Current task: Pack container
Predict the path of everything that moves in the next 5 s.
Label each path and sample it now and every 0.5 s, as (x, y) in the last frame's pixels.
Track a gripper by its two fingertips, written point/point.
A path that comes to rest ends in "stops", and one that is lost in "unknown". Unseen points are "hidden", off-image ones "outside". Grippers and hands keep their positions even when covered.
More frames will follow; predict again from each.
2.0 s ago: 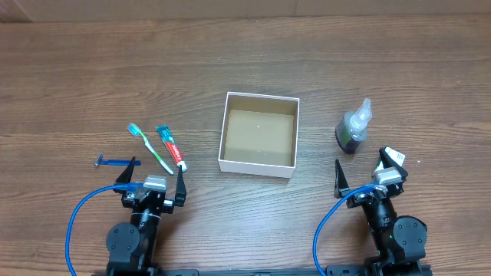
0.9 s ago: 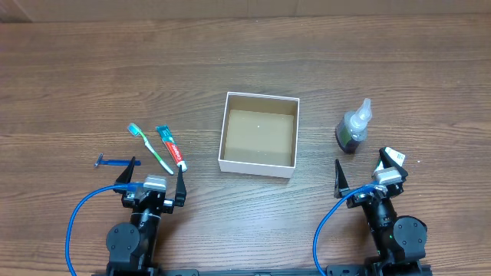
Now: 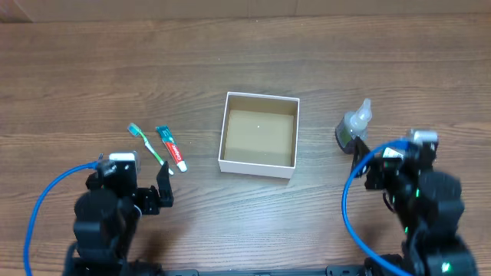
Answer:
clear pump bottle with dark liquid: (354, 128) (354, 128) (354, 128) (354, 128) (354, 129) (308, 100) hidden hidden (242, 116) stops
robot's left gripper: (119, 163)/(165, 163) (120, 150)/(167, 148) (125, 148)/(170, 146) (125, 148)/(170, 146) (125, 149)/(170, 147) (126, 149)/(170, 147) (118, 150)/(164, 146) stops
robot's right gripper: (357, 138)/(401, 138) (342, 115)/(383, 117) (344, 120)/(382, 122) (345, 125)/(369, 127) (350, 126)/(364, 127) (304, 103)/(322, 99) (245, 113)/(260, 111) (233, 121)/(269, 117) (403, 101)/(444, 127) (370, 151)/(404, 166) (367, 157)/(400, 171)

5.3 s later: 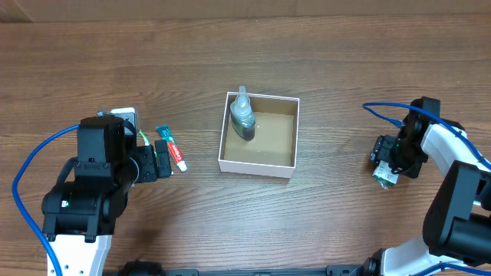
green and white soap packet: (389, 167) (386, 166) (323, 102) (291, 121) (278, 128) (277, 127) (277, 126) (275, 127) stops
robot's left gripper: (118, 154)/(164, 149) (118, 154)/(164, 149) (118, 154)/(163, 149) (118, 154)/(163, 149) (118, 155)/(164, 150) (118, 155)/(164, 150) (118, 155)/(164, 150) (118, 156)/(164, 151) (118, 153)/(163, 148) (152, 146)/(187, 130) (174, 154)/(205, 139)
robot's right gripper: (373, 160)/(397, 170) (376, 160)/(391, 167) (309, 96)/(326, 96) (273, 123)/(289, 122) (272, 107)/(310, 105) (324, 114)/(325, 114) (307, 119)/(307, 119) (302, 119)/(302, 119) (369, 106)/(381, 111) (353, 148)/(396, 157) (361, 145)/(402, 157)

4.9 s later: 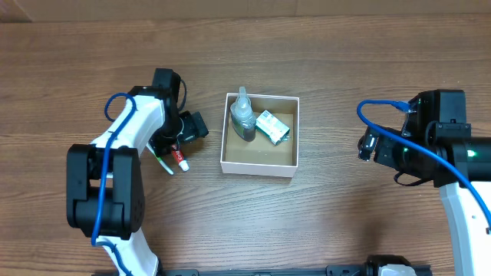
red and teal toothpaste tube: (173, 147) (186, 141) (234, 130) (261, 129) (256, 143) stops
green and white toothbrush: (150, 148) (150, 148) (150, 148) (150, 148) (152, 146) (162, 138) (171, 130) (226, 122) (267, 138) stops
robot's left gripper: (171, 151)/(202, 135) (185, 149)/(196, 144) (190, 118)/(191, 118) (268, 132)/(270, 134) (137, 91)/(182, 83) (145, 157)/(174, 142) (161, 153)/(161, 153) (249, 122)/(249, 122) (253, 132)/(266, 139) (86, 152)/(113, 119) (106, 181)/(123, 150)

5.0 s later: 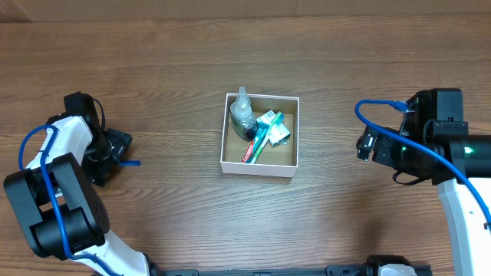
blue disposable razor: (117, 162) (117, 161) (121, 154) (136, 129) (272, 143) (277, 148) stops
robot's left gripper: (106, 181)/(123, 150) (112, 176)/(130, 147) (122, 163)/(122, 162) (171, 102)/(172, 102) (267, 134)/(271, 136) (155, 69)/(204, 67) (82, 87)/(130, 70) (99, 187)/(144, 174) (108, 214)/(151, 201) stops
robot's right gripper: (359, 145)/(400, 157) (359, 145)/(400, 157) (359, 146)/(400, 158) (359, 145)/(400, 157) (359, 145)/(400, 157) (359, 109)/(400, 120) (354, 97)/(395, 103) (369, 164)/(407, 177) (369, 163)/(406, 179) (354, 154)/(393, 150) (343, 159)/(384, 152)

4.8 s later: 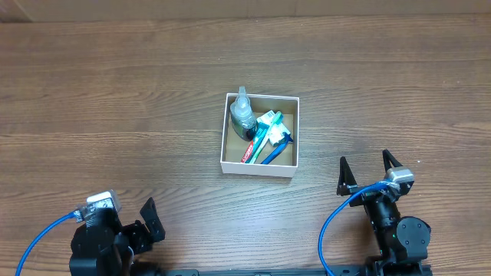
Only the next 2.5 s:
robot's left gripper: (108, 214)/(151, 201) (108, 214)/(151, 201) (120, 198)/(160, 187) (133, 160)/(176, 166) stops

